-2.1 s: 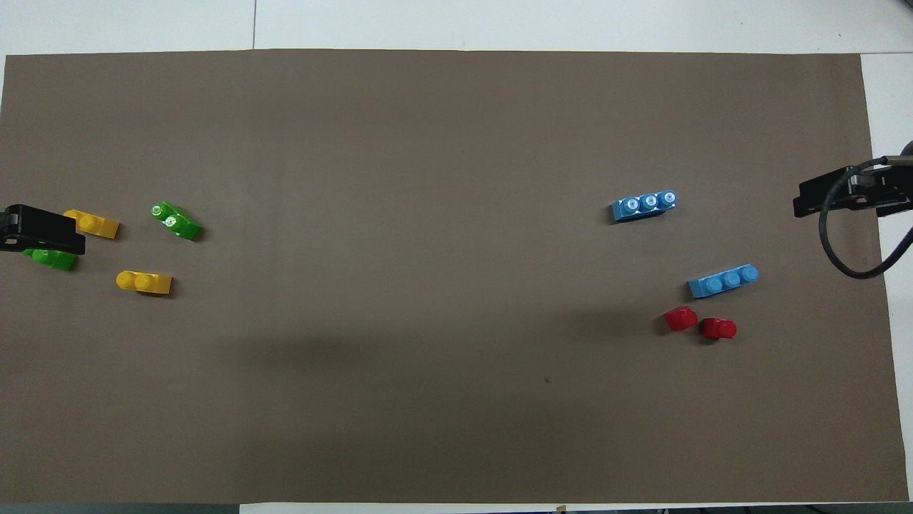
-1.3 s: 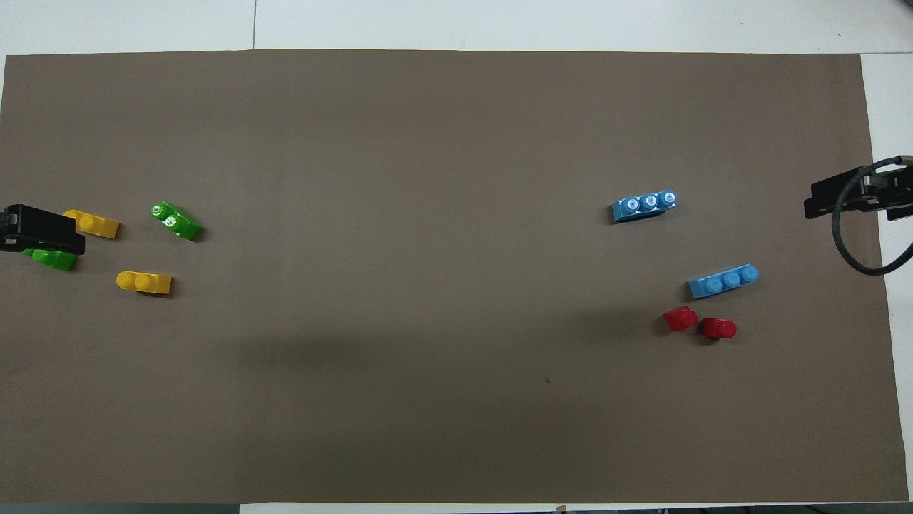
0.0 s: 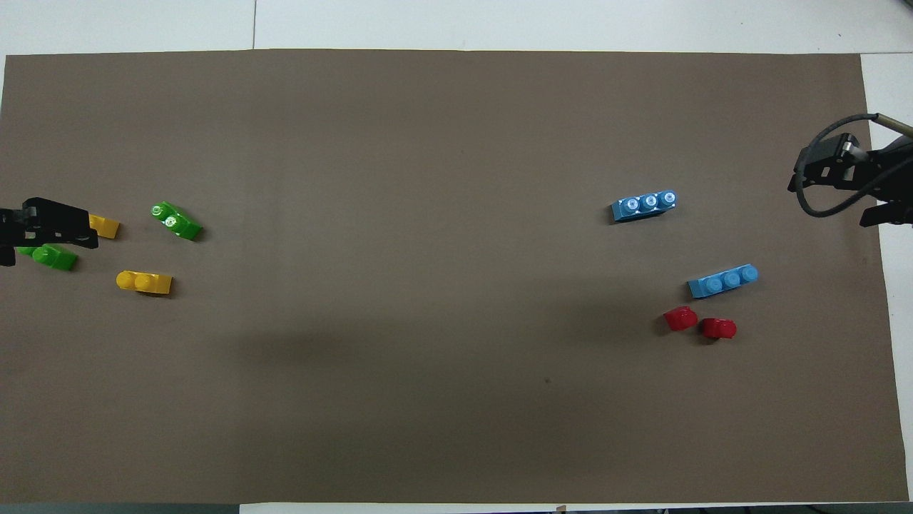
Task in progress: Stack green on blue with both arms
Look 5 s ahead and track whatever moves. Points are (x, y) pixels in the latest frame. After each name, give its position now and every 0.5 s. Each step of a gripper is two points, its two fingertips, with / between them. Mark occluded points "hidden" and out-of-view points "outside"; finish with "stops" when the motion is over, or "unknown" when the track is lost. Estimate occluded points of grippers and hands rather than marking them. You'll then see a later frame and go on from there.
robot's left gripper: (86, 239)/(8, 256) (111, 220)/(45, 252) (122, 193)/(70, 231) (135, 187)/(91, 227) (153, 187)/(112, 226) (159, 173)/(129, 217) (171, 181)/(142, 223) (180, 192)/(151, 232) (180, 194)/(153, 231) (177, 208)/(166, 223) (180, 206)/(169, 220)
robot's right gripper: (866, 216)/(796, 184) (772, 208)/(738, 151) (730, 199)/(710, 139) (711, 202)/(692, 148) (699, 207)/(680, 155) (685, 207)/(667, 157) (683, 209)/(668, 160) (680, 216)/(666, 167) (674, 222)/(662, 174) (663, 220)/(654, 179) (655, 208)/(651, 191)

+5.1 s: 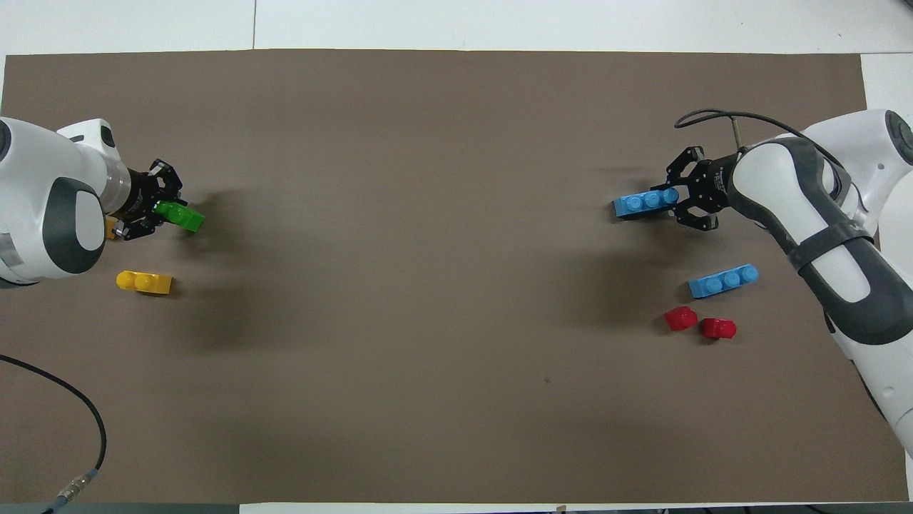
green brick: (180, 216) (179, 214) (182, 213) (234, 219) (301, 235) (352, 253) (375, 260) (393, 263) (406, 266) stops
blue brick: (646, 203) (592, 198) (536, 196) (467, 218) (435, 241) (424, 261) (422, 274) stops
robot's left gripper: (178, 201)/(169, 216) (170, 195)/(162, 213) (175, 200)/(169, 220) (232, 208)/(230, 230) (285, 221)/(286, 243) (336, 244)/(338, 264) (364, 252)/(368, 272) (381, 256)/(385, 275) (391, 259)/(394, 278) (396, 258)/(399, 277) (398, 266)/(402, 284)
robot's right gripper: (657, 208)/(653, 190) (653, 191)/(649, 172) (547, 205)/(543, 184) (477, 228)/(476, 208) (436, 255)/(437, 235) (434, 272)/(435, 253) (433, 286)/(434, 267) stops

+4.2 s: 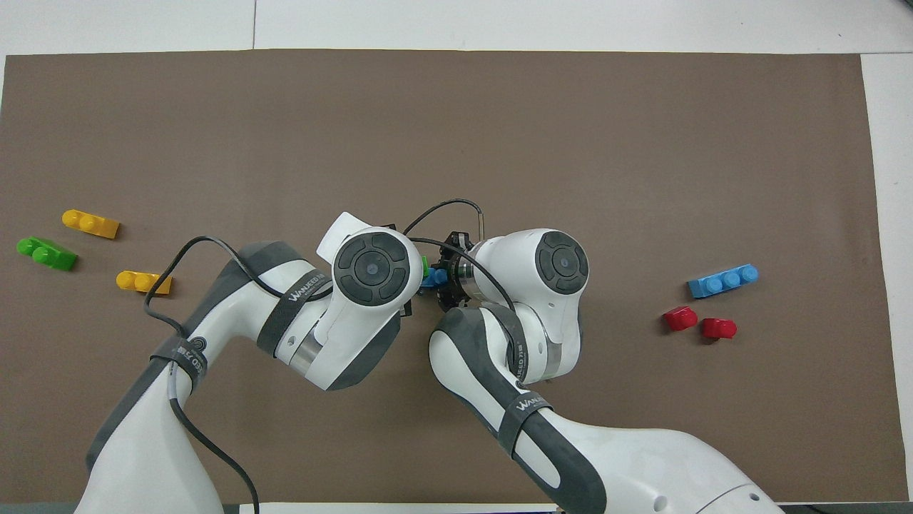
robot's left gripper: (394, 259)/(398, 278) (397, 260)/(401, 278) (398, 266)/(402, 284) (399, 264)/(402, 282) (400, 264)/(402, 283) (372, 243)/(379, 291) (352, 238)/(360, 288) (334, 238)/(340, 291) (310, 232)/(311, 289) (259, 215)/(248, 275) (176, 207)/(144, 269)
robot's right gripper: (435, 286)/(435, 268) (435, 286)/(436, 268) (435, 286)/(436, 268) (436, 286)/(436, 267) (435, 286)/(436, 267) (448, 293)/(450, 255) (465, 284)/(468, 244) (552, 259)/(543, 208) (662, 240)/(627, 196) (760, 233)/(701, 204) (842, 268)/(767, 251)

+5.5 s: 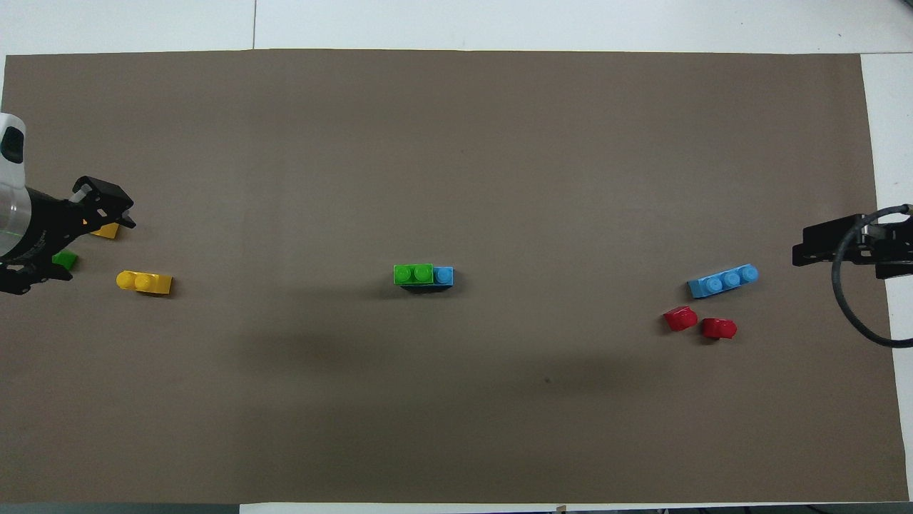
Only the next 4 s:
robot's left gripper: (122, 221)/(64, 269) (85, 248)/(2, 268) (84, 268)/(1, 274) (101, 261)/(23, 268) (98, 241)/(20, 248) stops
robot's right gripper: (878, 268)/(799, 256) (868, 256)/(789, 246) (875, 253)/(795, 242) (891, 245)/(808, 240) stops

